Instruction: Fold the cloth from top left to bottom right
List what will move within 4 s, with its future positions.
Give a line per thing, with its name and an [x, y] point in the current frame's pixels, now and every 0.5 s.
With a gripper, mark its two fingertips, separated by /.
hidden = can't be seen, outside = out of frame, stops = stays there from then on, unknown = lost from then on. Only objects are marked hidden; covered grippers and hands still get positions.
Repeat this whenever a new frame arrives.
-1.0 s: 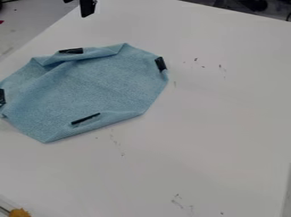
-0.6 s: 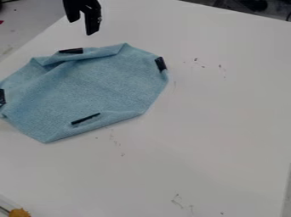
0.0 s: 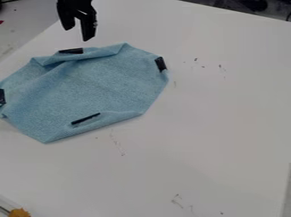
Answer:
light blue cloth: [82, 90] [82, 90] [82, 90] [82, 90] [81, 89] [79, 87] [82, 87] [83, 94] [84, 98]
black robot gripper: [69, 29]/[87, 40] [66, 42]/[84, 50] [66, 48]/[82, 55] [67, 53]/[79, 58] [70, 54]/[76, 58] [66, 47]/[73, 51] [74, 40]/[82, 44] [81, 66]/[95, 70] [88, 89]/[111, 94]

